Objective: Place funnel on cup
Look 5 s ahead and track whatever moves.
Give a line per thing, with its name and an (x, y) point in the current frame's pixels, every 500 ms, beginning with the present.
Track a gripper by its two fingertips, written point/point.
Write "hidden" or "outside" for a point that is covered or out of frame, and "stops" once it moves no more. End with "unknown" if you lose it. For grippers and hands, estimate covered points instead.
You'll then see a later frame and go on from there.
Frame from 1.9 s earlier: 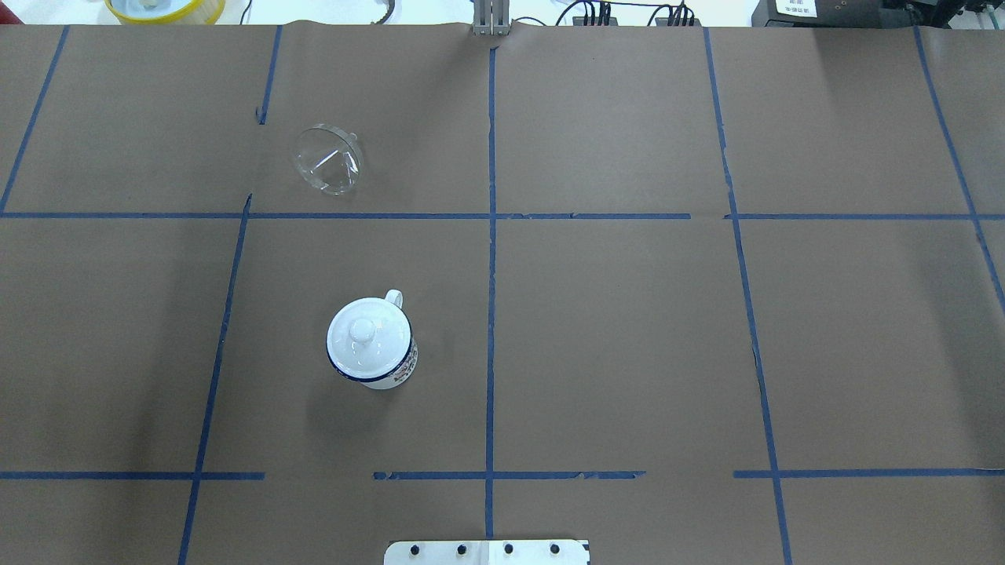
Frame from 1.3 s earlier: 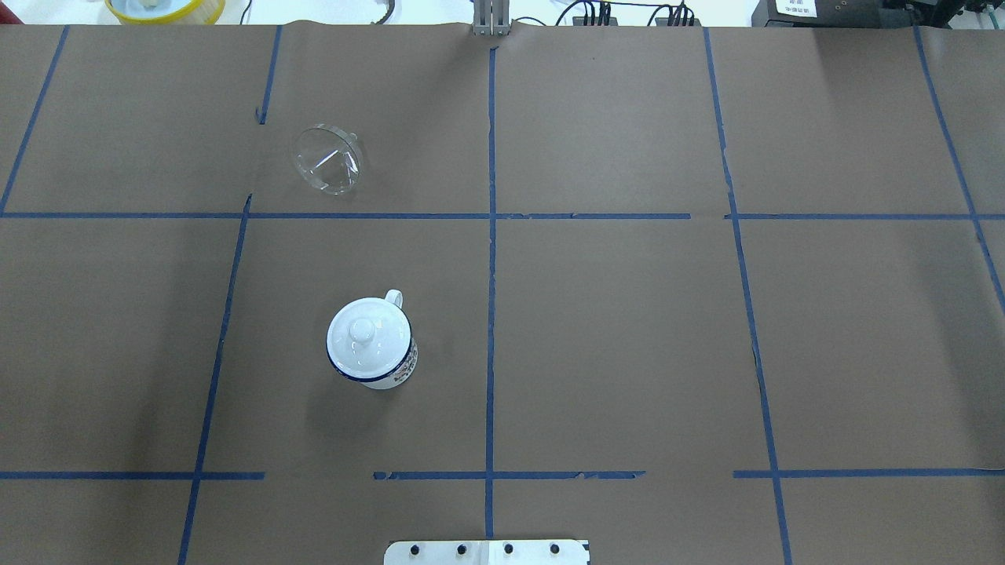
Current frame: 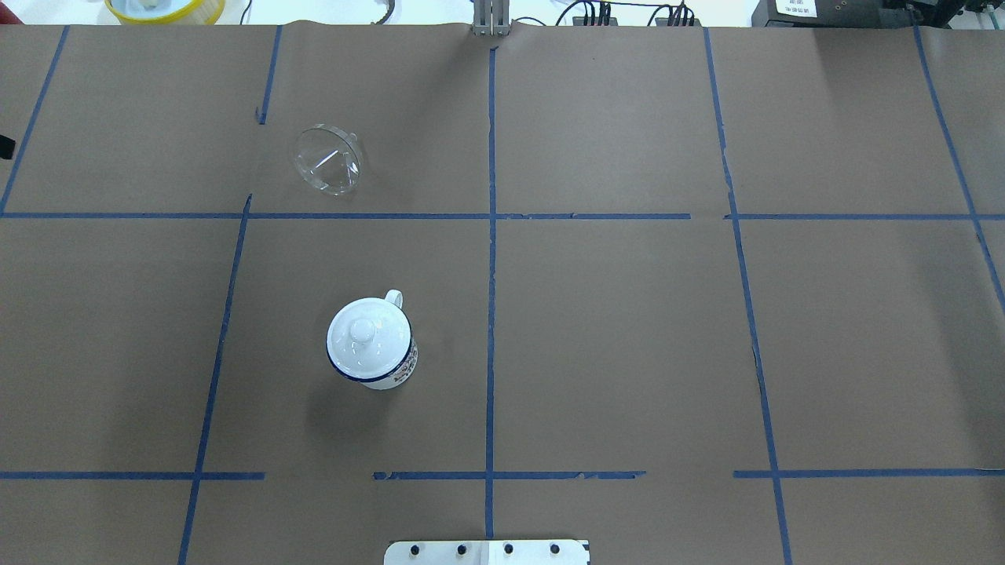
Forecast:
white round lid with knob: (369, 337) (369, 337) (369, 337) (369, 337) (369, 337) (369, 337) (369, 337) (369, 337) (369, 337) (368, 333) (312, 287)
robot's left gripper: outside/(4, 151) (92, 172)/(161, 176) (221, 225)/(294, 229) (299, 295)/(373, 294) (340, 345)/(411, 339) (338, 348)/(406, 343) (337, 343)/(398, 340) (338, 333)/(388, 330) (344, 330)/(385, 328) (351, 325)/(377, 323) (301, 262)/(329, 260)

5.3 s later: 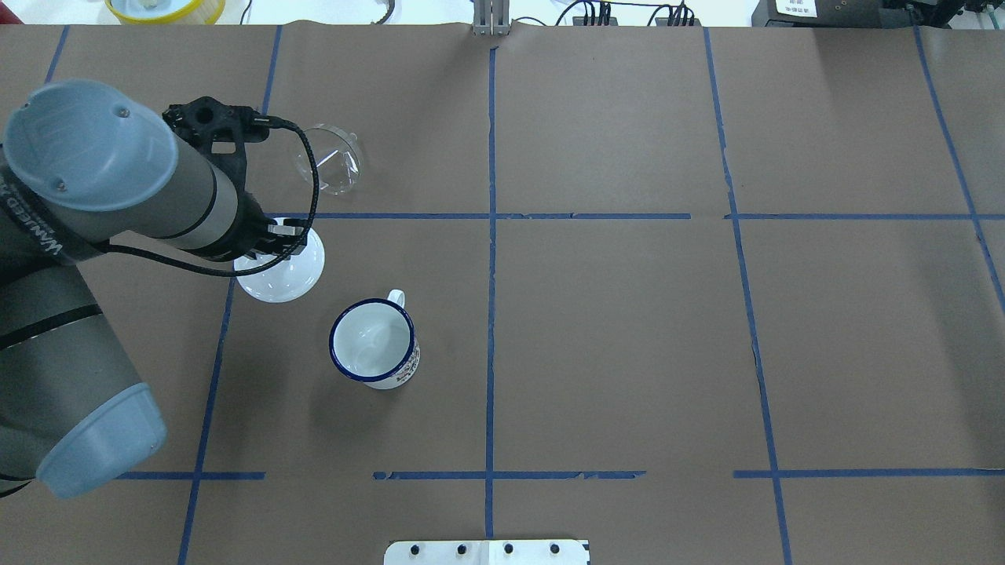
white round lid with knob: (279, 261) (261, 270) (264, 280) (276, 290) stops
clear glass funnel: (330, 159) (330, 159) (330, 159) (330, 159) (330, 159) (330, 159) (330, 159) (330, 159) (332, 154) (331, 161) (315, 206)
robot's left gripper: (262, 251)/(290, 251) (241, 264)/(265, 265) (240, 270)/(267, 272) (232, 258)/(290, 259) (279, 204)/(331, 172) (318, 159)/(348, 111) (327, 152)/(352, 103) (332, 159)/(354, 120) (350, 135)/(353, 130) (346, 117)/(347, 115) (312, 139)/(314, 137)

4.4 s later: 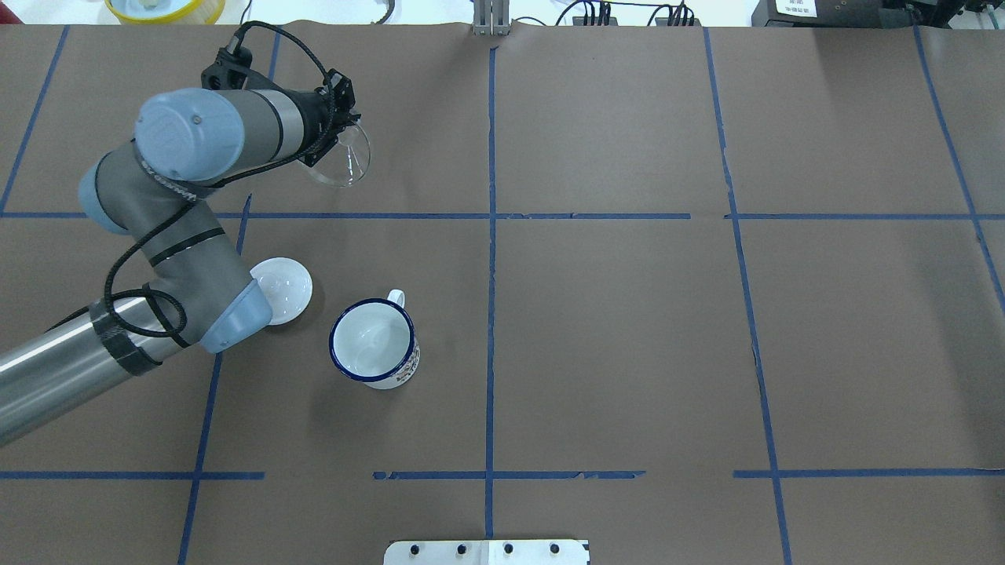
clear glass funnel: (334, 151) (318, 196) (302, 242) (317, 283) (348, 321) (367, 335) stops
robot's left gripper: (351, 118)/(353, 116) (318, 131)/(320, 128) (328, 200)/(331, 197) (360, 275)/(364, 273) (395, 320)/(398, 319) (409, 325)/(414, 324) (384, 316)/(427, 306) (348, 283)/(416, 269) (246, 187)/(315, 186) (26, 122)/(96, 137) outside

